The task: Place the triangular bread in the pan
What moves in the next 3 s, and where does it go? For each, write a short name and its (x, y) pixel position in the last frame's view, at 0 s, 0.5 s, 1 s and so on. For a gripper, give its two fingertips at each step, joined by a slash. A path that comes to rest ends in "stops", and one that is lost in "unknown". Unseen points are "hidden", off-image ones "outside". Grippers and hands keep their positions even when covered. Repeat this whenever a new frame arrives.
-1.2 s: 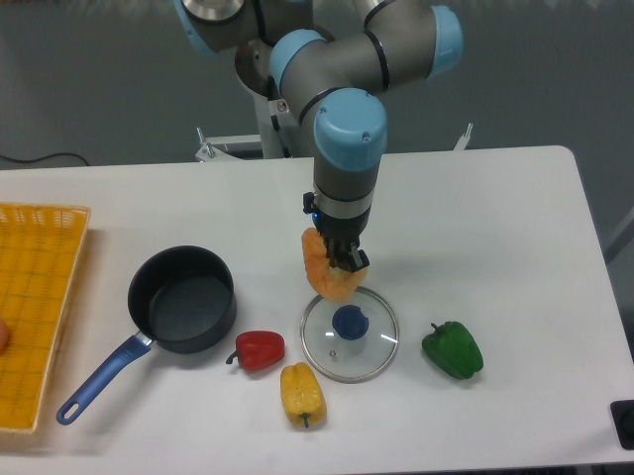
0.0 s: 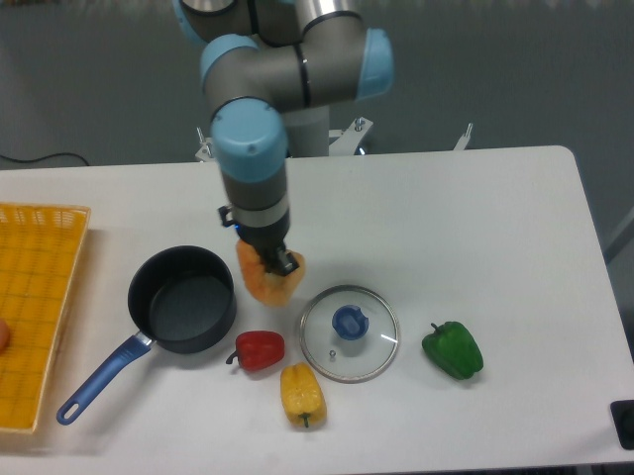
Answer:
triangular bread: (269, 274) (236, 281) (202, 288) (176, 295) (177, 299) (178, 303) (179, 306)
robot gripper: (285, 273)/(262, 260) (247, 280)/(224, 267) (208, 287)/(187, 273) (181, 293)/(158, 278) (193, 297)/(157, 277) (205, 301)/(156, 277) (215, 304)/(156, 276)

